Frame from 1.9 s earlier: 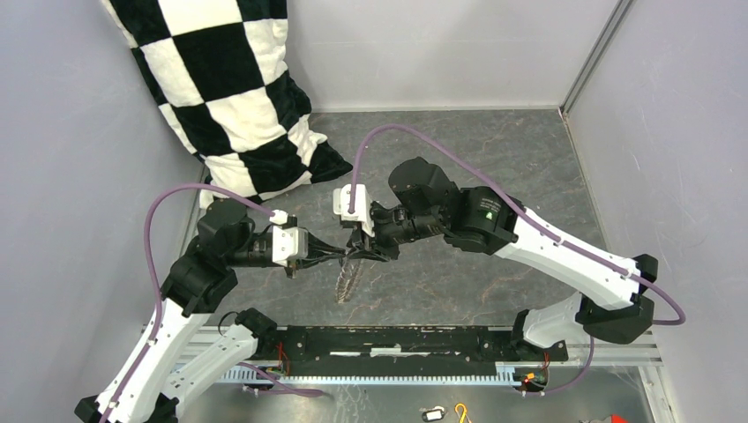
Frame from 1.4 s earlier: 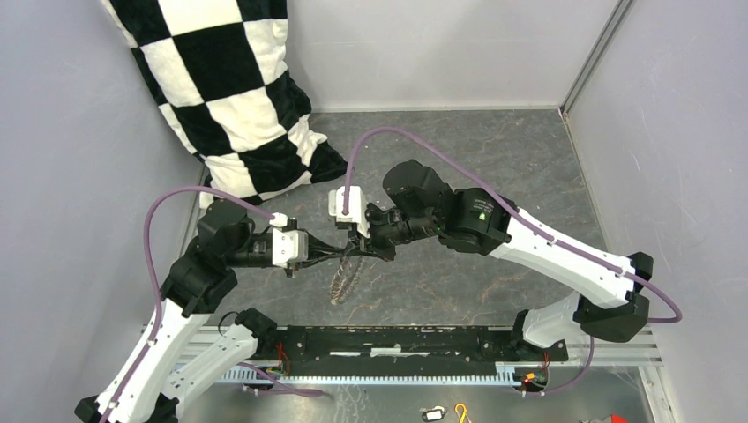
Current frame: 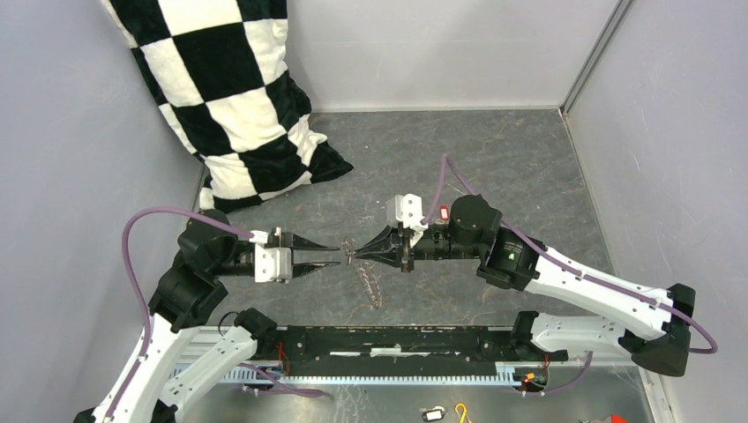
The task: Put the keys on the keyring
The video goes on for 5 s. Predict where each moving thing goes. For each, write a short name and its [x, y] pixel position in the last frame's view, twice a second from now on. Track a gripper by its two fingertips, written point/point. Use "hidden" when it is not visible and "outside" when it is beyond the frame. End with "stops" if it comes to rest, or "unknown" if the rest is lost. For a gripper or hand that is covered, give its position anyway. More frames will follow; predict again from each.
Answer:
metal disc with keyrings: [363, 273] [360, 273] [357, 274] [353, 278] [348, 281] [348, 276] [352, 266] [352, 263] [349, 270] [352, 277] [355, 271]
robot's right gripper: [354, 253]/[354, 253] [352, 255]/[352, 255] [351, 256]/[351, 256] [349, 259]/[349, 259] [347, 259]/[347, 259] [342, 250]/[342, 250] [341, 246]/[341, 246] [348, 248]/[348, 248] [349, 250]/[349, 250] [348, 251]/[348, 251] [343, 243]/[344, 222]

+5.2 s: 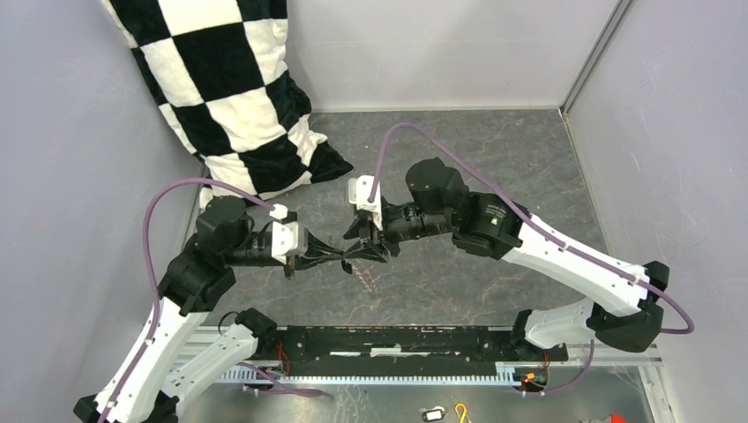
robot's right gripper: [344, 254]/[344, 238] [345, 252]/[345, 247] [344, 252]/[344, 252] [353, 253]/[353, 253] [348, 249]/[348, 249] [356, 247]/[356, 247] [350, 248]/[350, 248] [356, 240]/[356, 240] [353, 245]/[353, 245] stops

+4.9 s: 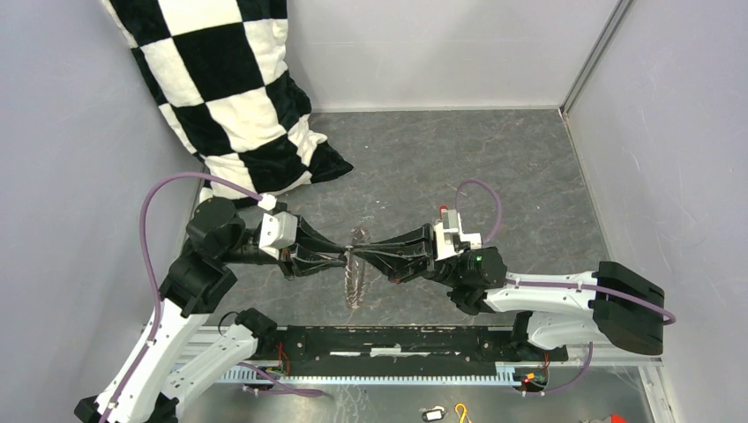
metal disc with keyrings: [356, 268] [363, 263] [359, 259] [355, 262] [355, 264] [361, 264] [365, 260] [363, 256] [358, 252] [351, 240] [352, 214]
robot's left gripper: [349, 253]/[349, 261] [347, 256]/[347, 256] [347, 260]/[347, 260] [346, 260]/[346, 260] [344, 259]/[344, 259] [342, 248]/[342, 263] [338, 227]/[344, 264] [340, 258]/[339, 292] [341, 258]/[343, 294] [349, 251]/[351, 258] [347, 228]/[347, 228]
robot's right gripper: [352, 248]/[352, 248] [352, 249]/[352, 249] [347, 247]/[347, 247] [346, 246]/[346, 246] [347, 250]/[347, 250] [352, 249]/[352, 249] [366, 240]/[366, 240] [364, 240]/[364, 240] [355, 235]/[355, 235] [355, 220]/[355, 220] [365, 232]/[391, 197]

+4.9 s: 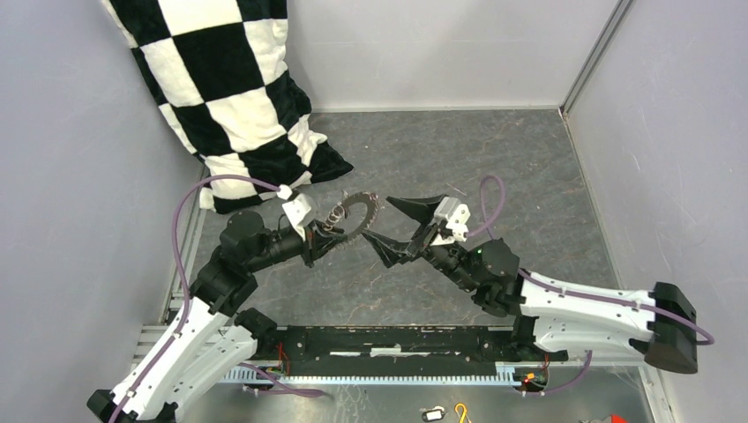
metal disc with keyrings: [352, 219] [357, 181] [355, 166] [350, 164] [344, 153] [361, 166] [349, 220] [334, 246] [336, 257] [335, 257] [329, 250]
robot's left gripper: [346, 233]/[347, 234] [361, 190]/[361, 190] [358, 177]/[358, 177] [354, 176]/[354, 176] [349, 167]/[349, 167] [331, 188]/[352, 185] [313, 236]/[323, 281] [333, 236]/[335, 279] [333, 256]/[334, 284] [324, 241]/[333, 262] [317, 234]/[327, 254]
robot's right gripper: [362, 230]/[385, 198] [382, 239]/[406, 202] [373, 237]/[390, 206] [358, 203]/[376, 185] [360, 181]/[360, 181] [378, 190]/[378, 190] [366, 233]/[366, 233] [352, 257]/[352, 257] [344, 256]/[344, 256] stops

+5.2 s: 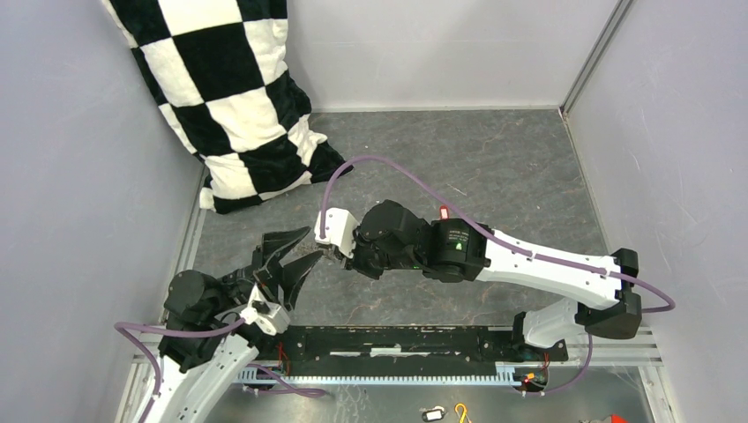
metal disc with keyrings: [327, 247] [335, 256] [344, 265] [345, 269] [341, 269] [339, 273] [344, 284] [358, 263] [349, 264] [345, 273] [358, 259]
robot's left gripper: [312, 229]/[323, 249] [326, 234]/[332, 268] [343, 256]/[341, 273] [343, 265]/[342, 273] [344, 265]/[343, 271] [344, 269]/[344, 269] [347, 265]/[347, 265] [353, 251]/[353, 251] [351, 250]/[351, 250] [350, 241]/[350, 241] [351, 242]/[351, 242]
robot's right gripper: [343, 259]/[343, 259] [348, 263]/[348, 263] [349, 268]/[349, 268] [350, 269]/[350, 269] [344, 271]/[344, 271] [345, 271]/[345, 271] [361, 282]/[360, 249] [374, 265]/[383, 232] [364, 248]/[366, 234] [360, 259]/[360, 243] [353, 258]/[353, 243]

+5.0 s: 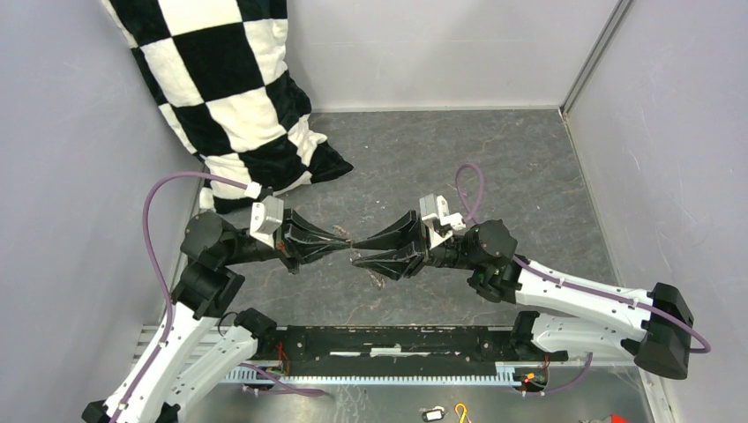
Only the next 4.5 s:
metal disc with keyrings: [359, 257] [347, 273] [345, 281] [348, 277] [351, 273] [353, 273] [352, 280] [349, 284] [354, 280] [358, 278]
black-headed key: hidden [347, 308] [337, 323] [350, 305] [363, 286] [360, 280] [348, 298] [342, 318] [353, 314] [356, 313]
robot's left gripper: [351, 243]/[351, 243] [348, 251]/[348, 251] [348, 254]/[348, 254] [348, 253]/[348, 253] [348, 250]/[349, 262] [349, 248]/[349, 259] [351, 256]/[350, 261] [349, 261]/[349, 261] [350, 261]/[350, 261] [351, 256]/[351, 256]
robot's right gripper: [353, 259]/[353, 244] [357, 258]/[358, 245] [349, 260]/[349, 253] [347, 256]/[347, 256] [351, 256]/[351, 256] [357, 261]/[357, 261] [353, 261]/[353, 261] [352, 262]/[352, 262] [349, 260]/[349, 245] [375, 259]/[377, 235]

